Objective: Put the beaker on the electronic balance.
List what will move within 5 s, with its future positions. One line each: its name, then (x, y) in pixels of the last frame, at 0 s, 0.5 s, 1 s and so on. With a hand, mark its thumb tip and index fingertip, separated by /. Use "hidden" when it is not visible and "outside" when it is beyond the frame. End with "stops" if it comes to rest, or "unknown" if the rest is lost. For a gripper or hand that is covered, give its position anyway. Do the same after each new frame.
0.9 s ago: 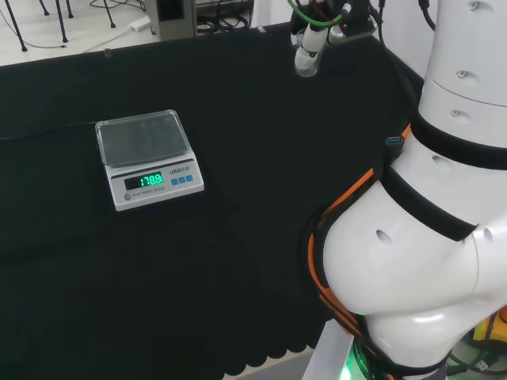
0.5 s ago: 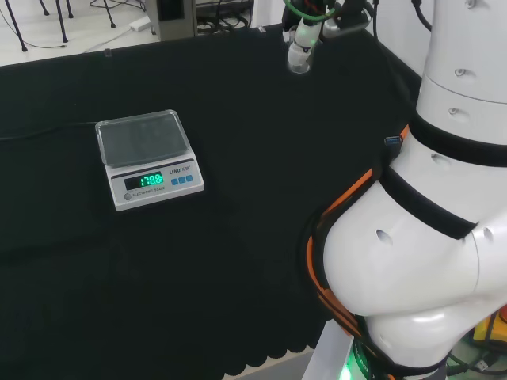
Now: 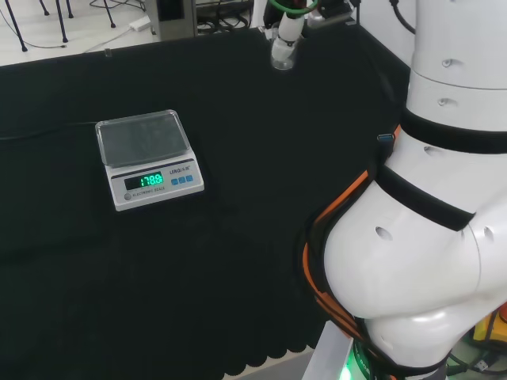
clear glass beaker: (284, 48) (250, 51) (215, 61) (173, 74) (146, 97) (142, 118) (145, 123) stops
black and white robot hand: (278, 57)/(269, 35) (246, 60)/(234, 40) (213, 70)/(199, 50) (174, 83)/(157, 65) (148, 106)/(131, 89) (143, 127)/(126, 109) (145, 133)/(128, 116) (146, 133)/(129, 115) (143, 133)/(121, 109) (140, 132)/(114, 104) (135, 122)/(105, 88)

